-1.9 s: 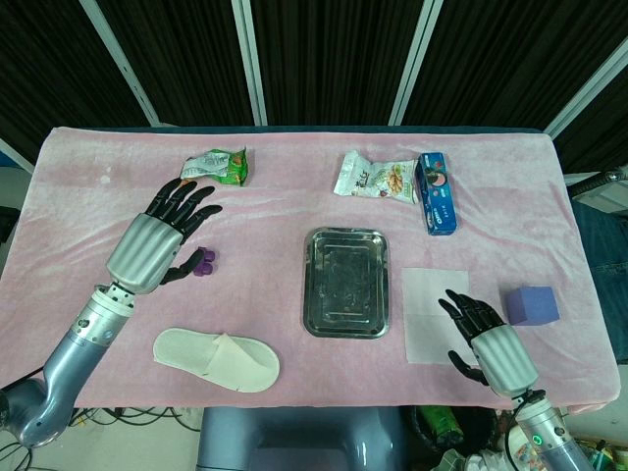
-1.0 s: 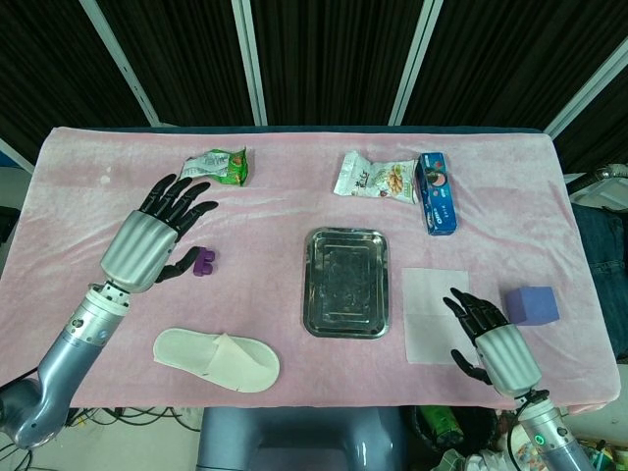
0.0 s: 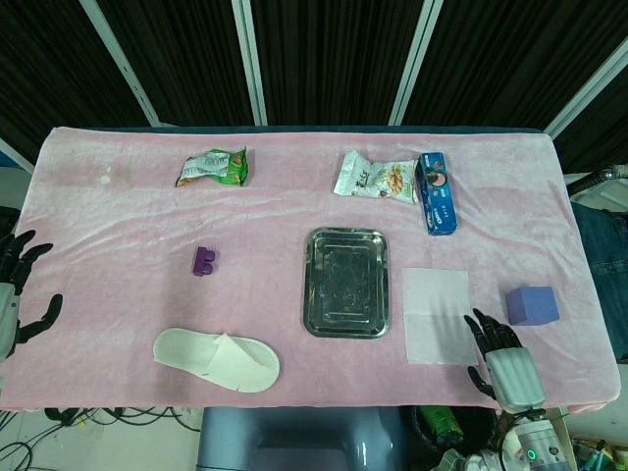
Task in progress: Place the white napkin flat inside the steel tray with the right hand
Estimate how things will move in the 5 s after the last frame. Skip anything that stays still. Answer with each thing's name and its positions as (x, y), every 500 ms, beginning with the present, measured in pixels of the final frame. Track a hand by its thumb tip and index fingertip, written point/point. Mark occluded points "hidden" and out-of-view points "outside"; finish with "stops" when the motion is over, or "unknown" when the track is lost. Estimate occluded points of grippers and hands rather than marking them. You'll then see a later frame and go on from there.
white napkin: (439, 316) (439, 316) (439, 316) (439, 316) (439, 316) (438, 315) (436, 314) (430, 311) (405, 299) (380, 291) (359, 288)
left robot hand: (59, 295)/(53, 245) (59, 302)/(55, 254) (61, 307)/(57, 259) (62, 307)/(58, 260) (60, 307)/(56, 261) (60, 307)/(55, 261) (59, 307)/(54, 261) (59, 308)/(54, 262) (57, 311)/(52, 266) stops
right robot hand: (469, 367)/(464, 315) (465, 366)/(459, 316) (462, 368)/(455, 319) (460, 368)/(452, 330) (456, 364)/(451, 339) (454, 363)/(452, 348) (452, 361)/(451, 353) (445, 356)/(445, 353) (426, 342)/(426, 339) (403, 331)/(403, 327) (379, 328)/(379, 324)

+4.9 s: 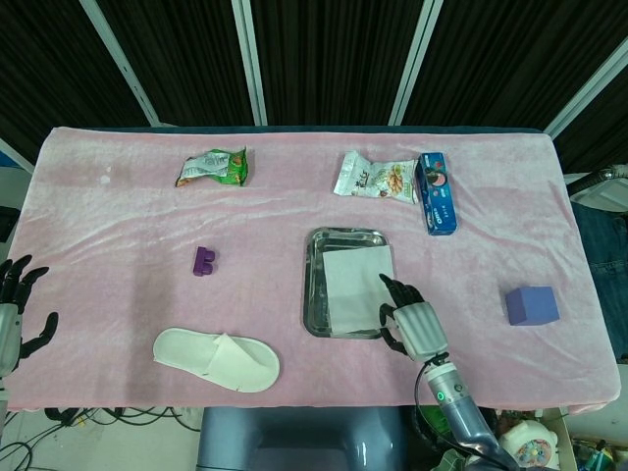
white napkin: (361, 289) (350, 285) (348, 279) stops
right robot hand: (383, 328)/(383, 325) (365, 328)/(364, 323) (363, 321)/(362, 316) (365, 325)/(365, 320) (365, 326)/(365, 321) (365, 326)/(361, 314) (364, 326)/(352, 302) (360, 318)/(346, 285) (352, 294)/(340, 254) (348, 296)/(335, 267) (349, 301)/(338, 278)

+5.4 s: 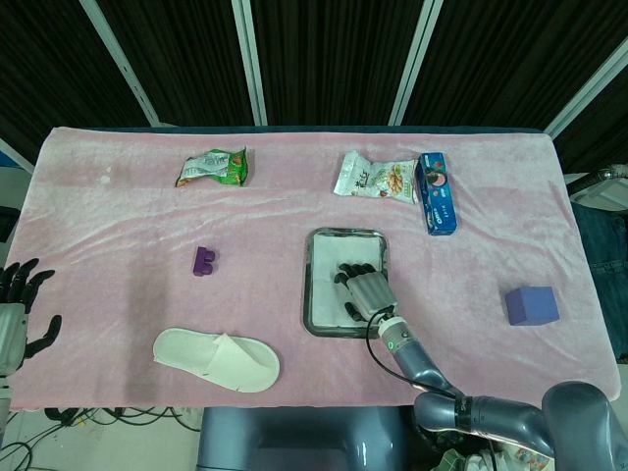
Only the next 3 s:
right robot hand: (347, 303)/(336, 281) (348, 304)/(337, 282) (346, 306)/(335, 283) (347, 304)/(335, 281) (356, 297)/(344, 269) (414, 296)/(406, 258) (480, 306)/(480, 260)

